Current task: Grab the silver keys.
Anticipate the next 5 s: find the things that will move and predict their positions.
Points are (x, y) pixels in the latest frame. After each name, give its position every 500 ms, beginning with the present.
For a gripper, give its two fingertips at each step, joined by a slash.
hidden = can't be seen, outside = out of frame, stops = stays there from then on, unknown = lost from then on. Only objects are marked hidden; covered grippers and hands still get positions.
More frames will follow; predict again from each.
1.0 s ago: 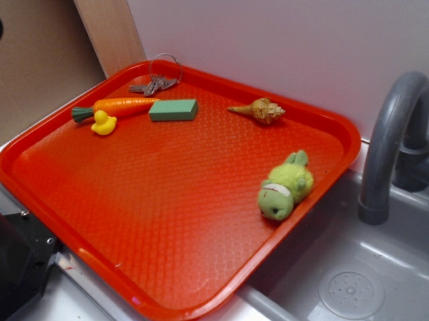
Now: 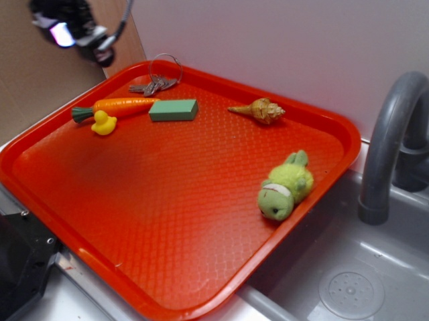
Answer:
silver keys on a ring: (157, 78) (157, 78) (157, 79) (157, 79) (156, 79) (156, 79) (156, 80) (156, 81) (154, 82) (151, 81) (116, 52)
robot's right gripper: (73, 42)/(104, 57) (119, 40)/(145, 46) (149, 64)/(171, 74) (159, 75)/(172, 81) (153, 55)/(160, 57) (146, 51)/(155, 54) (140, 56)/(162, 62) (147, 72)/(165, 75) (152, 73)/(160, 75) (154, 73)/(161, 75) (120, 3)/(128, 4)

